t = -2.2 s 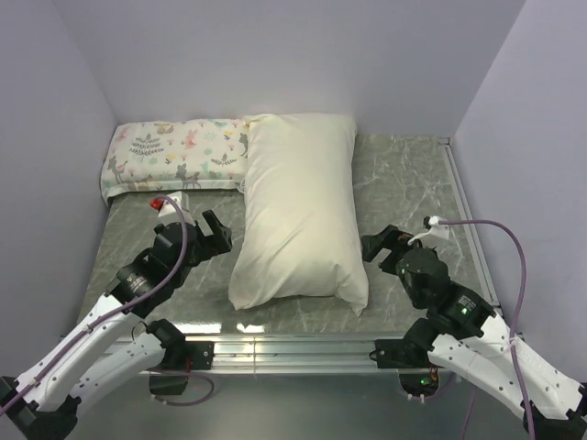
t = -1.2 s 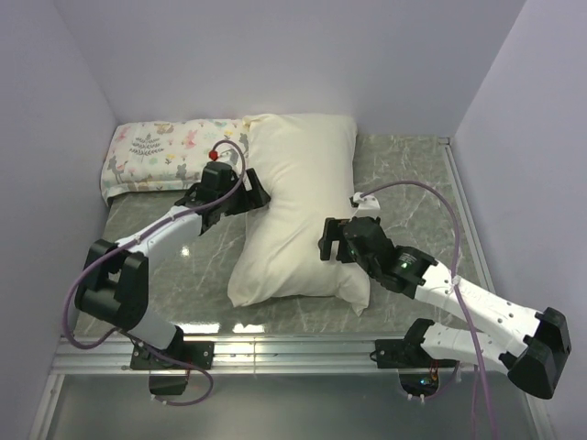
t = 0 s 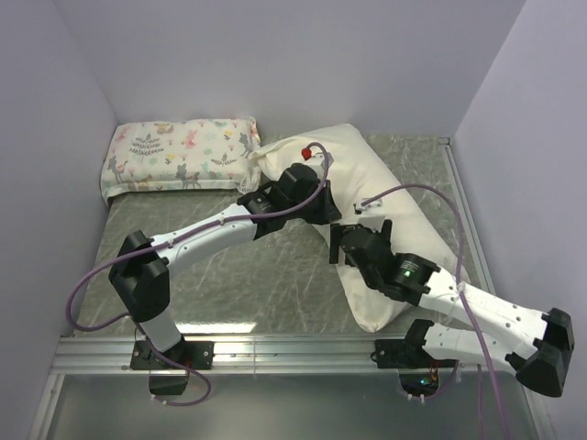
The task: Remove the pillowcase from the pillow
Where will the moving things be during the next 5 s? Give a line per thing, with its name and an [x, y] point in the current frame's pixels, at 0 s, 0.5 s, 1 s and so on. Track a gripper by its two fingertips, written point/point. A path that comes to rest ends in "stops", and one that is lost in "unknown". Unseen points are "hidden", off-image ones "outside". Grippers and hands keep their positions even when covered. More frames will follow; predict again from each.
cream pillowcase: [365, 220] [364, 223] [366, 228] [368, 231] [360, 237] [340, 243] [312, 236] [299, 223] [290, 221] [321, 227] [342, 230]
robot's left gripper: [341, 216]/[341, 216] [339, 213]/[348, 214] [285, 171]/[316, 170] [286, 191]/[314, 189] [301, 186]/[301, 186] [296, 205]/[296, 205] [295, 202]/[301, 202] [255, 170]/[287, 163] [180, 210]/[201, 191] [253, 215]/[253, 215] [281, 246]/[300, 240]
robot's right gripper: [334, 243]/[366, 240] [358, 238]/[358, 238] [373, 240]/[373, 240] [380, 241]/[380, 241] [388, 233]/[388, 233] [406, 213]/[406, 213] [356, 195]/[356, 195] [340, 176]/[343, 177] [333, 185]/[348, 187] [325, 159]/[350, 162] [309, 211]/[335, 209]

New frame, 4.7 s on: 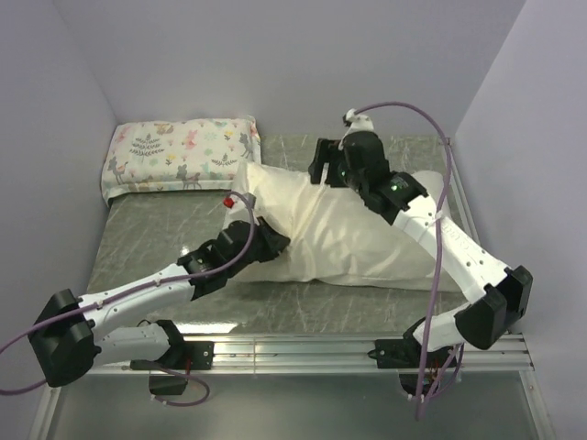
cream pillowcase: [339, 230] [345, 230] [346, 229] [346, 229] [348, 229] stops
robot's left gripper: [286, 239]/[289, 239] [262, 239]/[281, 232] [227, 253]/[245, 241] [226, 248]/[241, 238] [234, 247]/[252, 236] [252, 258]/[260, 254] [235, 269]/[238, 266] [251, 280]/[251, 279] [257, 282]/[259, 281] stops
robot's right gripper: [309, 169]/[335, 170] [310, 216]/[335, 214] [268, 232]/[296, 223] [257, 232]/[281, 224] [301, 239]/[301, 239] [320, 260]/[320, 260] [323, 264]/[323, 264] [317, 273]/[319, 272] [263, 287]/[281, 277] [254, 305]/[279, 292] [267, 306]/[286, 296]

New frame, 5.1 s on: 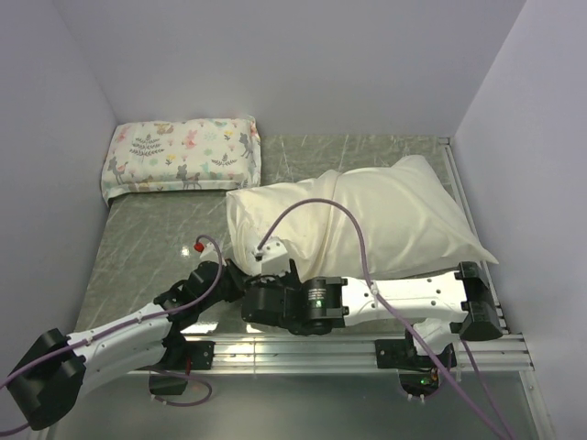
robot's left gripper: [256, 282]/[258, 281] [255, 283]/[257, 282] [254, 284]/[258, 282] [254, 284]/[258, 282] [253, 284]/[257, 283] [253, 284]/[257, 282] [254, 286]/[261, 284] [255, 273]/[265, 271] [254, 273]/[267, 271] [259, 268]/[270, 266] [255, 279]/[267, 273]
robot's right gripper: [256, 298]/[280, 288] [263, 289]/[276, 285] [288, 306]/[288, 306] [242, 321]/[268, 309] [269, 313]/[277, 310] [297, 318]/[297, 318] [304, 316]/[304, 316] [289, 314]/[289, 314] stops

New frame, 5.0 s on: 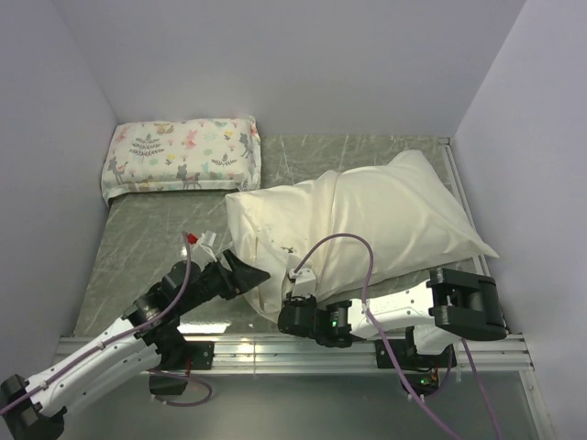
cream pillowcase: [353, 232] [353, 232] [353, 232] [353, 232] [353, 232] [352, 231] [347, 226] [339, 228] [337, 231] [336, 232] [334, 237]
white inner pillow: [351, 233] [351, 233] [351, 233] [351, 233] [351, 233] [350, 232] [346, 228] [337, 231] [335, 233] stops
robot's left gripper: [256, 279]/[268, 274] [245, 288]/[260, 279] [244, 284]/[262, 277] [247, 280]/[266, 276] [259, 278]/[279, 273] [274, 269]/[274, 269] [256, 249]/[256, 249] [257, 278]/[257, 278] [255, 281]/[255, 281] [253, 281]/[253, 281] [249, 279]/[249, 279]
robot's right gripper: [287, 315]/[287, 315] [287, 315]/[287, 315] [287, 315]/[287, 315] [287, 315]/[287, 315] [287, 315]/[287, 315] [286, 315]/[286, 315] [305, 298]/[305, 298] [303, 300]/[306, 299] [234, 249]/[260, 237] [216, 233]/[235, 214] [235, 209]/[239, 206]

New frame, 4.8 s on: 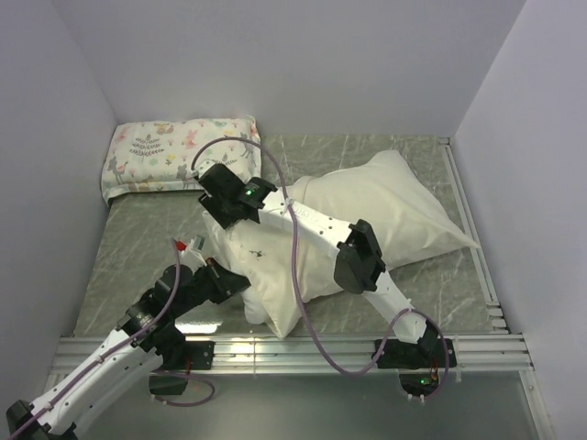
cream pillowcase: [335, 234] [332, 244] [337, 254] [326, 243] [325, 226] [322, 217] [310, 204] [314, 204] [320, 203] stops
white inner pillow: [333, 236] hidden hidden hidden [323, 225] [319, 219] [308, 206] [313, 206] [319, 206] stops
robot's left gripper: [251, 280]/[251, 280] [244, 280]/[244, 280] [239, 278]/[239, 278] [239, 250]/[239, 250] [244, 223]/[244, 223] [237, 204]/[237, 204] [231, 208]/[231, 208] [254, 252]/[254, 252] [284, 259]/[284, 259] [290, 253]/[290, 253] [288, 254]/[288, 254]
robot's right gripper: [223, 219]/[235, 208] [264, 194]/[264, 194] [278, 198]/[287, 196] [265, 208]/[294, 197] [261, 281]/[289, 267] [308, 269]/[308, 269] [345, 240]/[345, 240] [347, 228]/[355, 229] [311, 247]/[328, 240] [280, 285]/[302, 267] [284, 276]/[308, 257]

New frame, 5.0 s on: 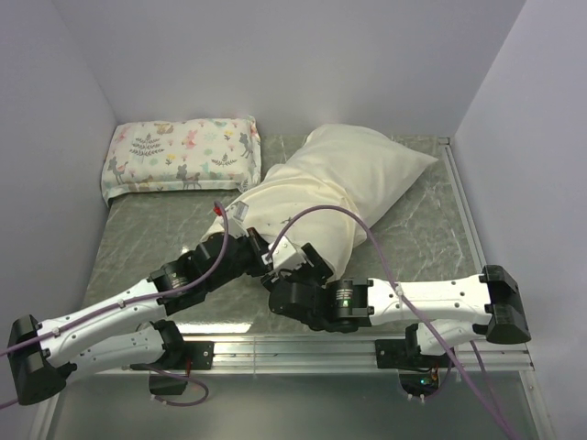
cream pillowcase: [322, 201] [321, 197] [328, 195] [330, 194] [332, 193] [332, 191] [330, 190] [335, 198] [333, 213] [326, 217] [325, 210]
white inner pillow: [321, 203] [320, 200] [326, 198] [328, 196] [331, 195] [330, 193] [328, 192] [333, 201] [332, 215] [325, 219] [324, 212]
robot's left gripper: [288, 254]/[288, 254] [276, 247]/[288, 245] [248, 236]/[267, 231] [245, 245]/[268, 239] [248, 236]/[258, 232] [242, 248]/[242, 248] [236, 246]/[236, 246] [229, 214]/[230, 213] [229, 191]/[241, 184] [240, 176]/[259, 169] [210, 230]/[229, 215]
robot's right gripper: [284, 276]/[308, 257] [301, 249]/[301, 249] [316, 246]/[317, 245] [320, 244]/[321, 244] [324, 241]/[325, 241] [335, 210]/[336, 210] [336, 213]/[338, 212] [353, 261]/[354, 261] [345, 273]/[346, 272] [317, 277]/[318, 277] [306, 266]/[306, 266]

